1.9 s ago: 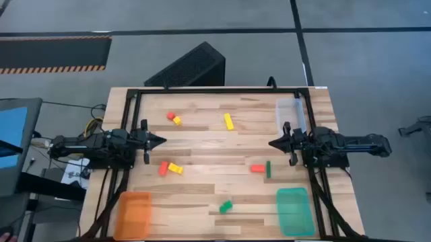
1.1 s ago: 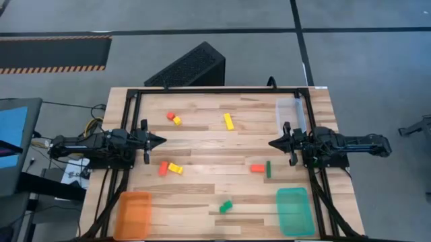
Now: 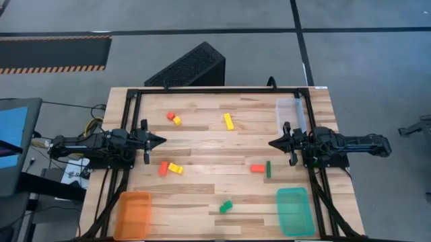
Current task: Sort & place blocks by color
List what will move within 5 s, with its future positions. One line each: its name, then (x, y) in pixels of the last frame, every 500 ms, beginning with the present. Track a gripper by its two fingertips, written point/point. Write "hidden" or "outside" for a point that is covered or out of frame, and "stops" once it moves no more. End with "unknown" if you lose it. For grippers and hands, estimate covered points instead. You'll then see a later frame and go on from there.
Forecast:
robot's left gripper: (167, 141)/(167, 141) (166, 136)/(166, 136) (166, 135)/(166, 135) (152, 113)/(152, 113) (138, 98)/(138, 98) (164, 121)/(164, 121) (176, 134)/(176, 136) (184, 128)/(187, 132) (191, 128)/(195, 133) (201, 132)/(205, 137) (203, 139)/(205, 146)
robot's right gripper: (269, 144)/(269, 143) (269, 144)/(269, 143) (273, 136)/(273, 135) (297, 99)/(297, 99) (278, 114)/(278, 114) (271, 146)/(273, 146) (267, 161)/(277, 159) (266, 157)/(275, 156) (267, 169)/(276, 168) (268, 172)/(278, 170) (265, 176)/(275, 174)

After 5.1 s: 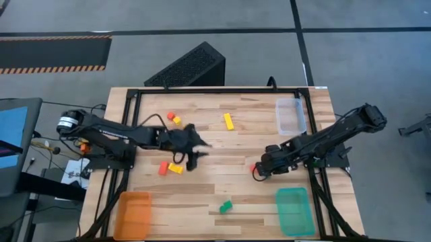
green rectangular block: (224, 208) (224, 208) (224, 208) (224, 208) (224, 208) (226, 205) (226, 203) (226, 204) (233, 188) (257, 138) (273, 120)
green cube: (228, 204) (228, 204) (228, 204) (228, 204) (228, 204) (230, 203) (231, 202) (231, 202) (236, 200) stops
robot's left gripper: (208, 146)/(209, 153) (226, 173)/(226, 180) (226, 199)/(225, 207) (224, 203)/(221, 214) (224, 202)/(221, 215) (230, 203)/(228, 209) (230, 200)/(228, 211) (226, 202)/(224, 210) (236, 185)/(235, 190) (260, 130)/(260, 134) (281, 120)/(281, 124)
robot's right gripper: (263, 175)/(273, 174) (261, 172)/(269, 166) (266, 176)/(272, 168) (272, 181)/(279, 173) (269, 177)/(277, 170) (269, 178)/(276, 171) (271, 181)/(277, 172) (271, 181)/(277, 172) (271, 181)/(278, 173) (266, 144)/(273, 137) (266, 124)/(274, 121)

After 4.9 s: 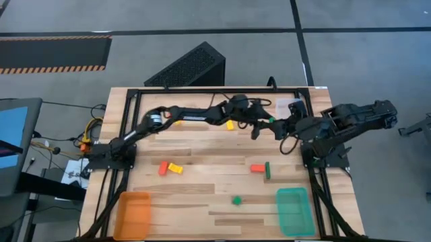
green rectangular block: (271, 121) (279, 117) (271, 130) (270, 135) (268, 137) (269, 137) (272, 137) (275, 139) (273, 138) (274, 138) (274, 141)
robot's left gripper: (276, 121)/(276, 125) (281, 115)/(282, 119) (283, 118)/(285, 123) (280, 118)/(281, 124) (270, 129)/(269, 136) (271, 126)/(271, 132) (266, 130)/(267, 135) (268, 137)/(269, 142) (276, 128)/(281, 139) (270, 126)/(276, 135) (272, 134)/(276, 143)

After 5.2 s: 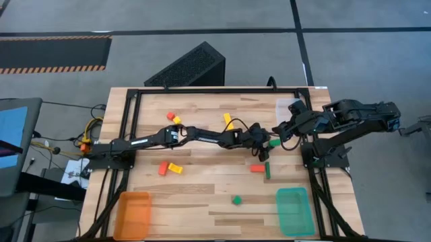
green rectangular block: (274, 143) (275, 145) (275, 133) (280, 117) (279, 101) (282, 103) (268, 118) (250, 136) (228, 151) (187, 163) (148, 200)
robot's left gripper: (271, 137)/(274, 147) (273, 143)/(274, 147) (275, 130)/(276, 134) (277, 116)/(278, 120) (277, 100)/(276, 104) (280, 102)/(279, 107) (278, 107)/(277, 112) (248, 131)/(248, 135) (225, 147)/(226, 151) (183, 156)/(184, 160) (137, 201)/(136, 205)
robot's right gripper: (273, 129)/(281, 125) (273, 129)/(281, 125) (271, 126)/(279, 122) (275, 119)/(284, 116) (290, 102)/(295, 103) (284, 102)/(290, 102) (284, 103)/(290, 103) (288, 105)/(293, 104) (283, 124)/(288, 120) (278, 133)/(282, 128) (250, 146)/(257, 144)

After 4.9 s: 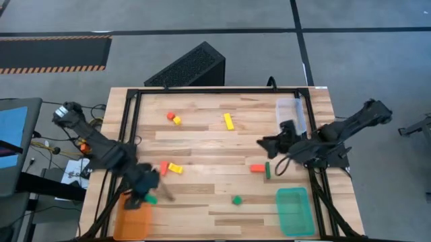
green rectangular block: (150, 199) (137, 206) (141, 208) (141, 203) stops
thin green block: (267, 170) hidden hidden hidden hidden hidden (232, 154) (226, 150) (219, 145) (212, 141) hidden
robot's left gripper: (148, 195)/(147, 200) (129, 202)/(127, 209) (141, 193)/(140, 206) (163, 178)/(166, 190) (169, 170)/(172, 182) (172, 161)/(178, 171) (203, 145)/(205, 158) (220, 140)/(219, 153) (221, 136)/(221, 145) (218, 135)/(218, 136) (170, 163)/(170, 164)
robot's right gripper: (256, 141)/(262, 138) (241, 164)/(248, 162) (266, 161)/(276, 156) (267, 173)/(275, 166) (263, 178)/(271, 173) (270, 177)/(272, 176) (237, 164)/(238, 163) (223, 155)/(223, 153) (221, 153)/(221, 151) (219, 148)/(220, 142) (221, 139)/(224, 132)

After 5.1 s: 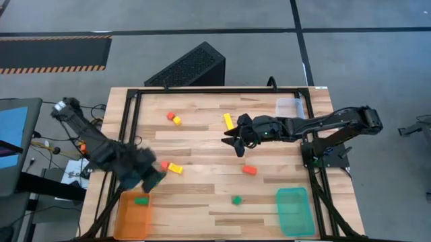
green cube: (237, 200) (237, 200) (237, 200) (237, 200) (237, 200) hidden hidden hidden hidden hidden (213, 156)
robot's left gripper: (161, 173)/(161, 174) (134, 200)/(135, 201) (133, 213)/(136, 216) (154, 191)/(159, 195) (167, 176)/(170, 182) (180, 158)/(183, 166) (177, 160)/(179, 169) (177, 159)/(179, 167) (177, 156)/(180, 163) (177, 155)/(180, 162) (191, 140)/(195, 146)
robot's right gripper: (221, 141)/(224, 134) (226, 144)/(228, 141) (235, 148)/(239, 145) (245, 168)/(251, 161) (236, 172)/(241, 165) (230, 201)/(231, 190) (238, 207)/(233, 196) (240, 204)/(233, 194) (242, 205)/(233, 197) (234, 199)/(231, 195) (211, 153)/(211, 147)

